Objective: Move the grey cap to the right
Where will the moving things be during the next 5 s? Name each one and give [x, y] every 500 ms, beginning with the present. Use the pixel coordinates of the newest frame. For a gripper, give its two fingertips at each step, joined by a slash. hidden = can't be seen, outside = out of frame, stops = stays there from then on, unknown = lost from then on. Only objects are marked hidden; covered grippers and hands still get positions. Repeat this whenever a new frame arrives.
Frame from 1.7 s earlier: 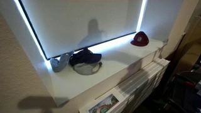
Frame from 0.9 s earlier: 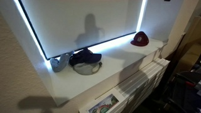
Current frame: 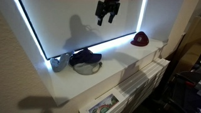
gripper: [109, 22]/[99, 24] [104, 24]/[94, 22] [84, 44]/[72, 39] [77, 40]/[65, 32] [72, 47]/[63, 39] [69, 47]/[61, 36] [72, 49]/[64, 38] [71, 49]/[61, 40] [68, 49]/[56, 40] [69, 56]/[58, 48] [68, 57]/[57, 50]

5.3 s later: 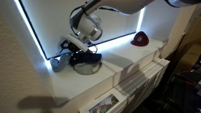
blue-grey cap: [61, 62] [61, 62] [62, 61] [68, 49] [82, 33] [103, 23] [114, 13] [121, 5] [123, 1] [116, 2] [98, 5]
gripper: [71, 61]/[61, 53] [69, 60]/[62, 56] [66, 59]/[65, 58] [67, 44]/[67, 43] [72, 18]/[72, 18] [100, 13]/[99, 12] [117, 3]/[116, 2] outside outside outside outside

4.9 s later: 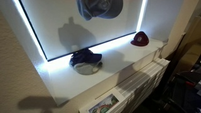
blue-grey cap: [99, 6] [96, 3] [111, 2] [127, 1] [145, 0] [154, 0] [150, 1] hidden [151, 7] [149, 7] [148, 7]

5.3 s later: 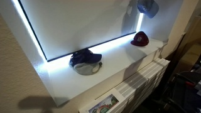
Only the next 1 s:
blue-grey cap: [148, 8] [138, 26] [132, 37]

